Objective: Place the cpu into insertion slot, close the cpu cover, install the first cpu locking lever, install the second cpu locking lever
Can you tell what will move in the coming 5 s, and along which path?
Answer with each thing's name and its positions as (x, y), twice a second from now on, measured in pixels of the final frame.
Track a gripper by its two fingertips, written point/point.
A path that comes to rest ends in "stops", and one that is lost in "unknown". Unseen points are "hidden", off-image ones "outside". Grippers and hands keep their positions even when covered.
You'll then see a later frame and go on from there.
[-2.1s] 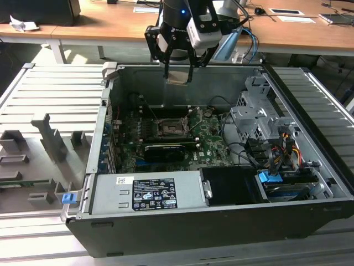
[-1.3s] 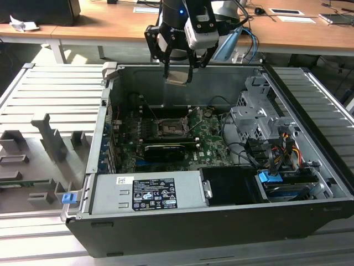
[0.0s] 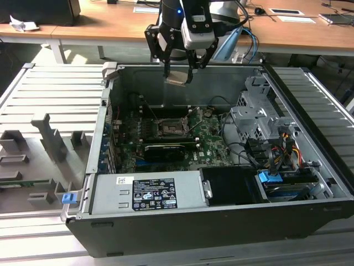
gripper: (188, 83)/(168, 79) (188, 83)/(168, 78) (188, 84)/(169, 78) (188, 85)/(169, 80) (187, 87)/(169, 81) (187, 89)/(168, 83) stops

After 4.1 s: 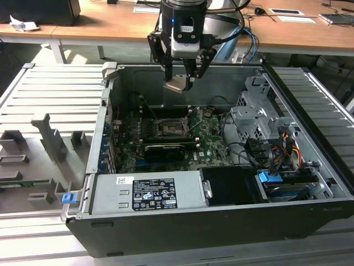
gripper: (187, 90)/(169, 84) (187, 91)/(170, 84) (187, 91)/(171, 84) (187, 92)/(171, 84) (187, 93)/(172, 84) (187, 93)/(172, 84) (187, 94)/(172, 85) (187, 95)/(172, 86) (187, 97)/(173, 87) stops

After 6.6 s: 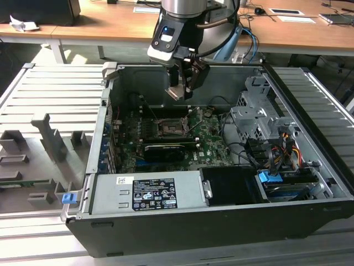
silver CPU chip: (178, 91) (178, 92) (178, 92) (177, 93) (177, 95) (177, 96) (176, 97) (176, 99) (176, 100) stops
gripper: (186, 100)/(175, 90) (186, 101)/(175, 90) (186, 102)/(175, 91) (186, 102)/(175, 91) (185, 103)/(176, 92) (185, 105)/(176, 93) (184, 106)/(177, 94) (183, 107)/(177, 95) (183, 109)/(177, 97) (183, 111)/(177, 99) (182, 112)/(177, 100)

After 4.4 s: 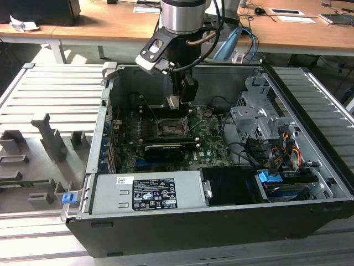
silver CPU chip: (176, 101) (176, 102) (176, 103) (175, 104) (175, 105) (175, 106) (175, 107) (175, 108) (175, 110) stops
gripper: (183, 111)/(177, 99) (183, 112)/(177, 100) (182, 113)/(177, 101) (182, 114)/(177, 101) (182, 114)/(177, 102) (182, 116)/(177, 104) (182, 117)/(176, 105) (182, 118)/(176, 106) (182, 119)/(176, 106) stops

